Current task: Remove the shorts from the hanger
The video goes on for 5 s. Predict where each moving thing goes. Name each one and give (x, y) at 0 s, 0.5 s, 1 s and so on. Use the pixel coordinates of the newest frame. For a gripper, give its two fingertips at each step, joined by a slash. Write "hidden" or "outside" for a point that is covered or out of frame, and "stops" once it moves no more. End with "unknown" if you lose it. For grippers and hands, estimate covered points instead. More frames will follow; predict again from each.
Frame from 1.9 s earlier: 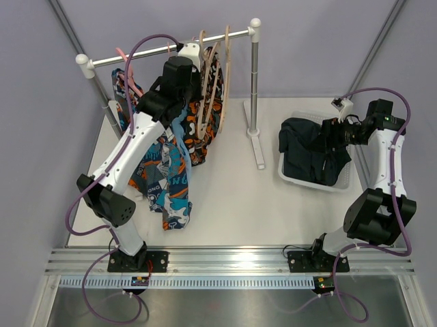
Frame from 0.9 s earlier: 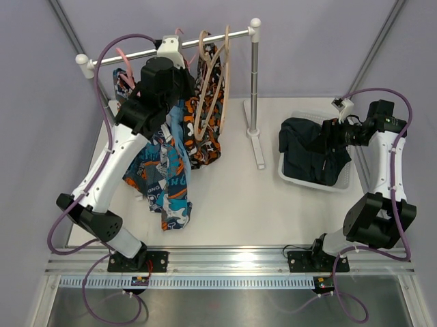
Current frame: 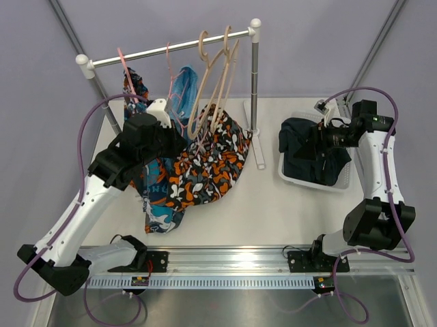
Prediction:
orange camouflage shorts: (208, 163) (209, 189) (209, 202) (210, 201) (210, 201) (210, 201) (209, 201) (214, 195) (215, 197) (215, 207) (228, 200)
thin pink wire hanger: (196, 141) (199, 160) (209, 177) (214, 178) (214, 178) (214, 178) (213, 178) (212, 172) (214, 165) (219, 157) (184, 141)
robot's left gripper: (186, 142)/(187, 142) (187, 170)/(187, 170) (196, 186)/(196, 187) (203, 187)/(204, 188) (203, 187)/(203, 187) (203, 188)/(203, 188) (202, 188)/(202, 188) (199, 189)/(199, 189) (199, 179)/(199, 180) (217, 165)/(217, 165) (182, 157)/(182, 157)
robot's right gripper: (293, 156)/(302, 149) (268, 161)/(276, 154) (233, 157)/(247, 153) (235, 158)/(247, 153) (239, 165)/(246, 158) (239, 165)/(245, 158) (244, 162)/(245, 160) (251, 157)/(251, 157) (252, 164)/(252, 164) (245, 177)/(245, 177) (266, 160)/(266, 160)

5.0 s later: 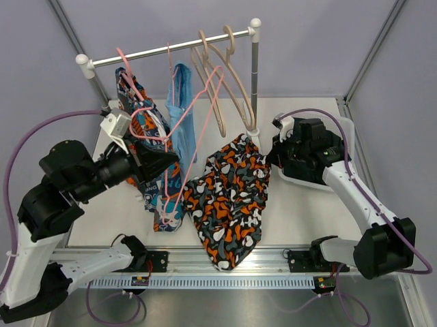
orange camouflage shorts: (229, 199) (229, 198) (229, 198) (229, 198) (229, 198) (230, 198) (231, 198) (231, 198) (231, 198) (233, 200) (264, 202)
thin pink wire hanger: (181, 140) (188, 129) (188, 108) (193, 97) (195, 87) (192, 89) (189, 92) stops
robot's left gripper: (179, 155)/(179, 155) (187, 132)/(187, 132) (188, 104)/(189, 104) (193, 93)/(193, 93) (194, 82)/(194, 82) (191, 83)/(192, 83) (189, 86)/(200, 83) (154, 106)/(177, 105) (133, 167)/(155, 166) (130, 172)/(153, 170) (131, 165)/(153, 164)
robot's right gripper: (266, 159)/(266, 159) (260, 162)/(273, 154) (261, 157)/(274, 147) (263, 161)/(276, 152) (263, 162)/(277, 153) (263, 163)/(276, 153) (261, 170)/(272, 158) (242, 199)/(248, 180) (233, 219)/(239, 198) (240, 210)/(240, 210) (279, 179)/(279, 179)

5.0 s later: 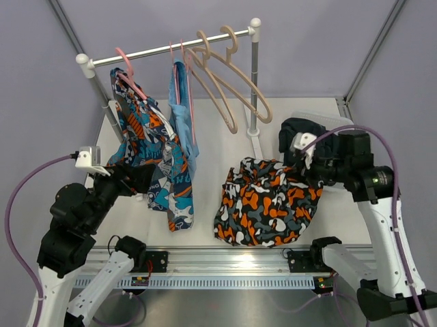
orange camouflage shorts: (266, 202) (323, 125) (341, 113) (337, 124) (308, 145) (310, 146) (312, 146) (314, 146) stops
robot's left gripper: (131, 164)/(154, 163) (133, 160)/(157, 160) (129, 164)/(153, 165) (129, 164)/(153, 166) (129, 166)/(153, 167) (129, 165)/(153, 166) (133, 164)/(157, 165) (137, 164)/(160, 165) (137, 166)/(160, 167) (138, 167)/(160, 167) (141, 165)/(163, 165)
robot's right gripper: (285, 173)/(285, 173) (350, 92)/(350, 92) (375, 74)/(375, 74) (355, 92)/(355, 92) (311, 128)/(311, 128) (315, 148)/(316, 147) (327, 129)/(340, 126) (304, 128)/(311, 123) (304, 145)/(311, 145) (306, 147)/(318, 146) (313, 122)/(333, 112)

